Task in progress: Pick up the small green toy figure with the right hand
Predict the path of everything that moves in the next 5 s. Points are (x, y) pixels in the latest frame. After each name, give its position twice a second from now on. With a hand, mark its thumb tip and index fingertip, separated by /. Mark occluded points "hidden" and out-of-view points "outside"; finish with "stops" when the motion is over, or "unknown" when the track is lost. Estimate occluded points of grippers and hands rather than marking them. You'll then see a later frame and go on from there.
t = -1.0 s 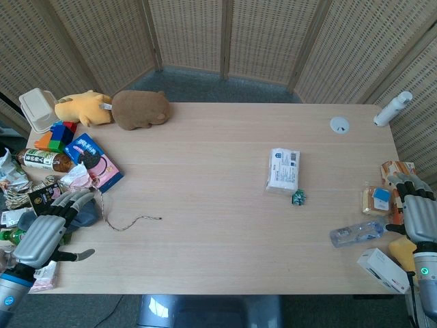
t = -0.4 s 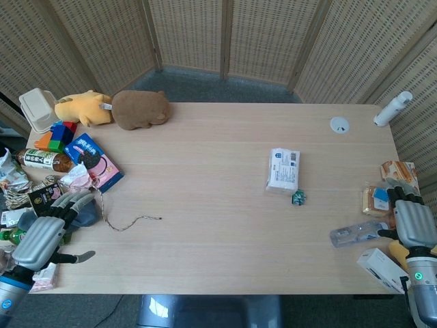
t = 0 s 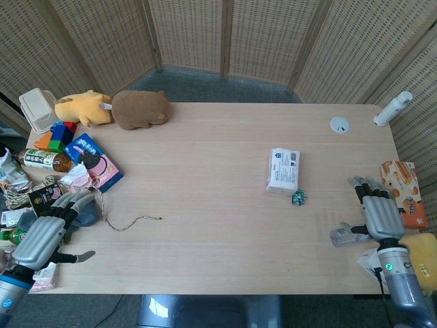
white tissue pack: (283, 171) (283, 171) (283, 171) (284, 169) (284, 167) (277, 165) (270, 163) stops
right robot hand: (341, 223)/(348, 179) (313, 216)/(324, 176) (295, 212)/(307, 175) (288, 213)/(298, 177) (287, 210)/(297, 176) (282, 208)/(291, 174) (279, 207)/(287, 172) (290, 210)/(297, 176) (295, 212)/(300, 182) (296, 209)/(300, 188) (296, 209)/(299, 192)

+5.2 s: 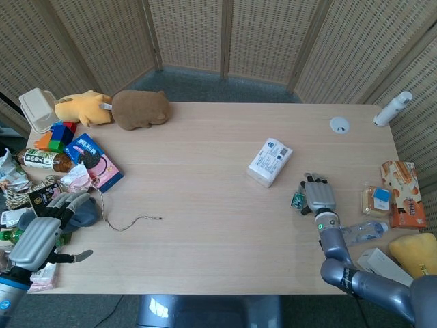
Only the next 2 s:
small green toy figure: (298, 201) (298, 202) (305, 195) (311, 179) (318, 160)
right robot hand: (297, 209)/(298, 193) (299, 210)/(300, 195) (304, 203)/(308, 189) (309, 188)/(315, 173) (315, 170)/(322, 155)

